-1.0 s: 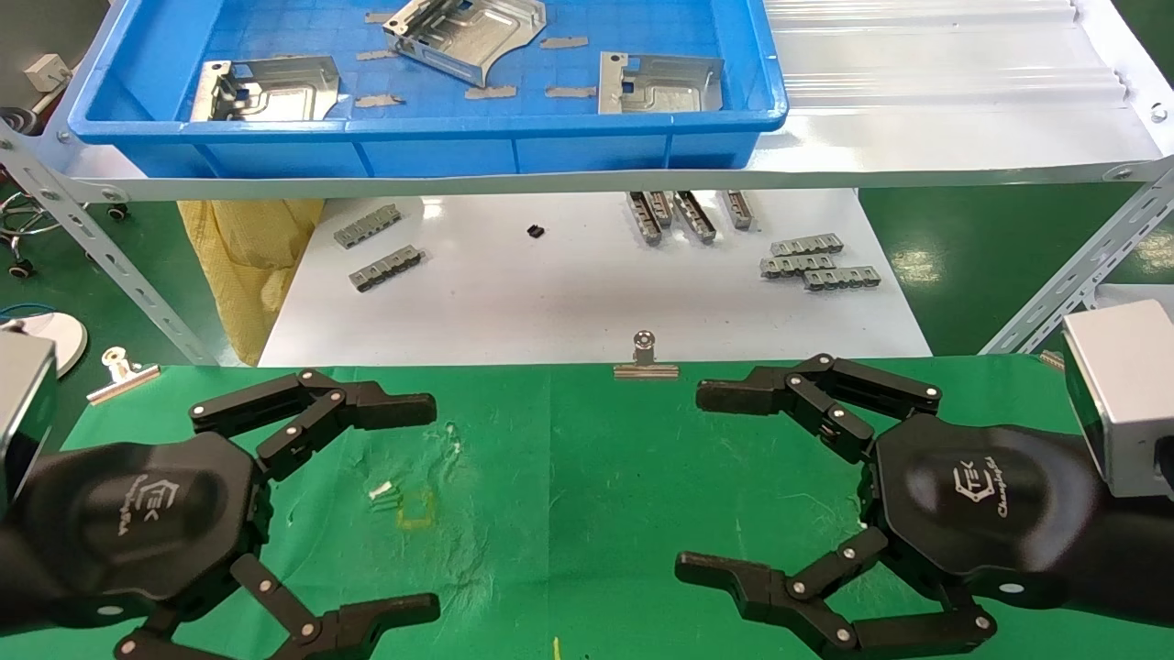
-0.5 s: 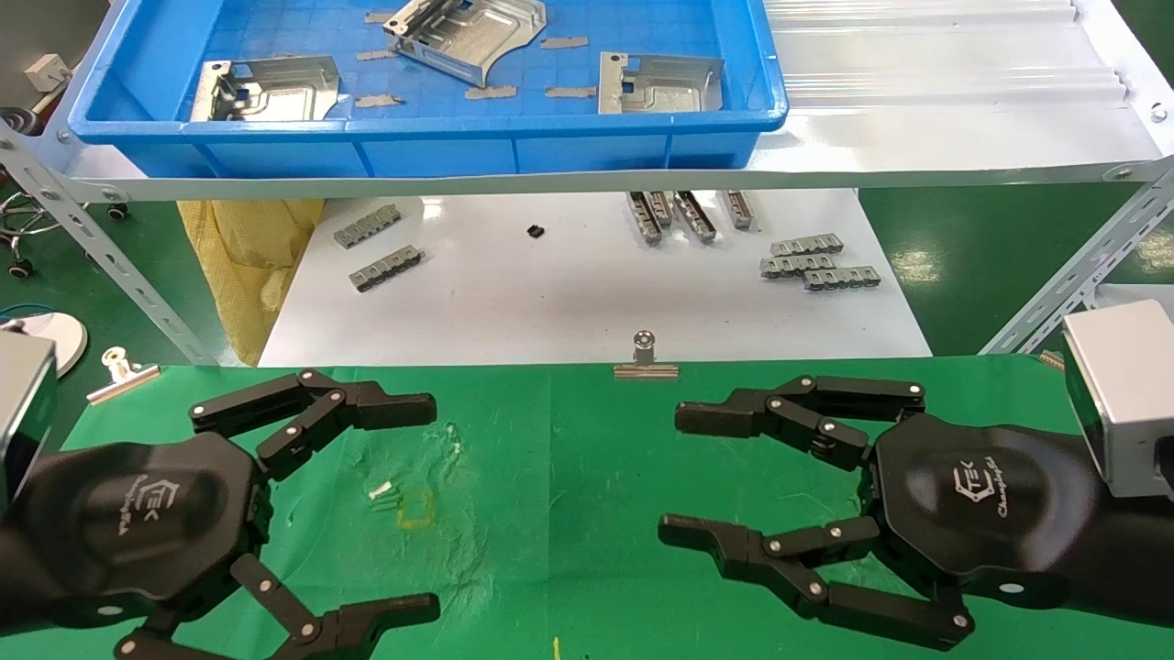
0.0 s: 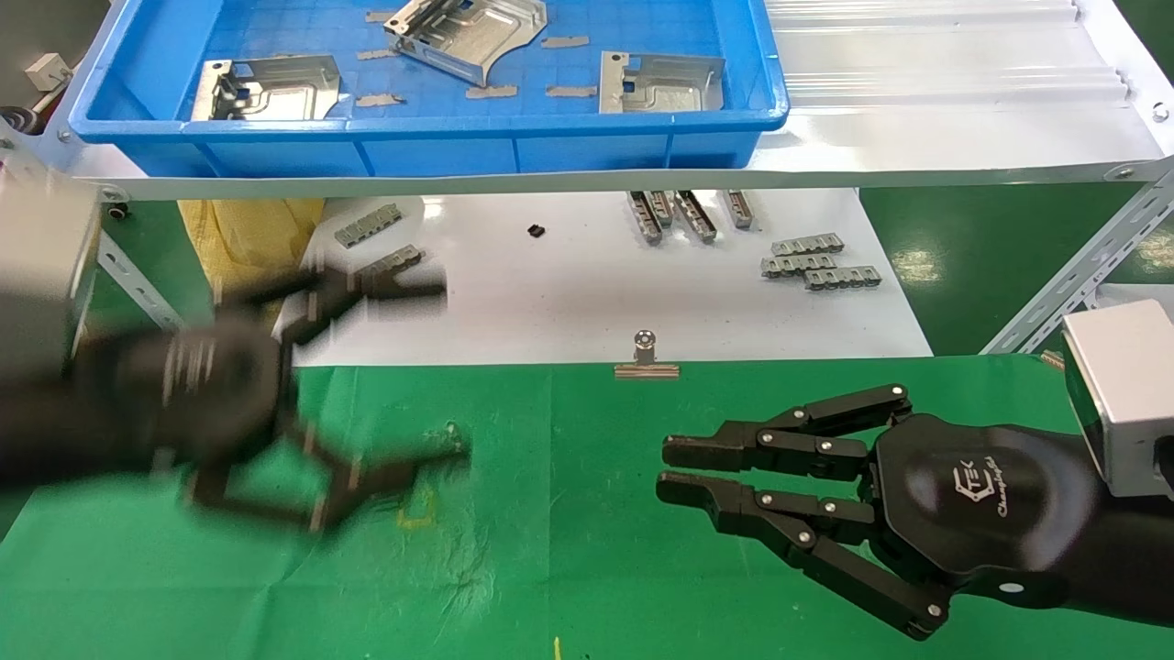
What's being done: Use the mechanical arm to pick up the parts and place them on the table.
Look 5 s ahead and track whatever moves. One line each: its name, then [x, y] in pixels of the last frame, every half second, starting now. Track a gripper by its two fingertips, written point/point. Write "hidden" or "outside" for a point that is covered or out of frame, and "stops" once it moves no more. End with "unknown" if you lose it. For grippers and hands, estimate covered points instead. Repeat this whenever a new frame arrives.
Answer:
stamped metal plate: [466, 31] [466, 31] [466, 31] [466, 31] [479, 47] [512, 85] [545, 124] [507, 277] [437, 472] [418, 487] [416, 484]
robot's left gripper: [465, 346]/[438, 227] outside [433, 0]/outside [441, 15]/outside [440, 3]/outside outside [517, 4]/outside [478, 241]/[477, 225] [433, 426]/[434, 414] [415, 428]/[416, 412] [422, 435]/[418, 397]
robot's right gripper: [662, 493]/[666, 447] [662, 475]/[663, 463] [662, 474]/[662, 464] [662, 493]/[666, 447] [673, 537]/[681, 413] [690, 571]/[699, 392] stops

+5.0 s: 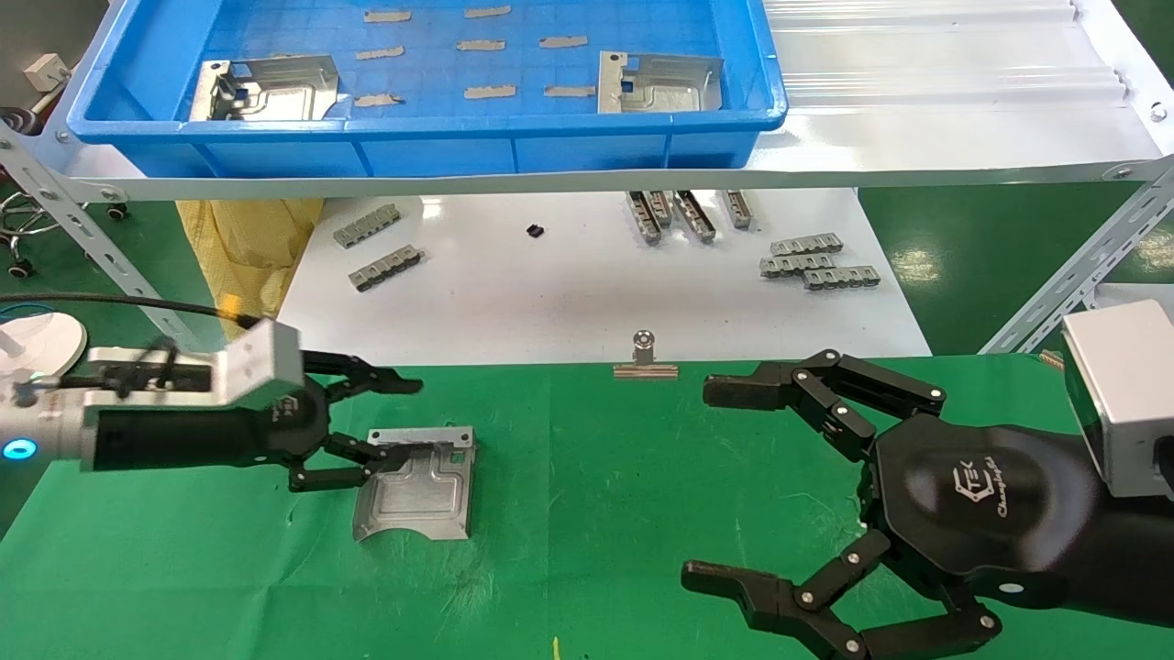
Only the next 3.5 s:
robot's left gripper: [422, 435]/[418, 397] [420, 444]/[409, 377] [427, 432]/[409, 350] [430, 430]/[409, 339] [430, 468]/[413, 355] [430, 576]/[427, 419] [429, 594]/[428, 429] [429, 583]/[427, 423]

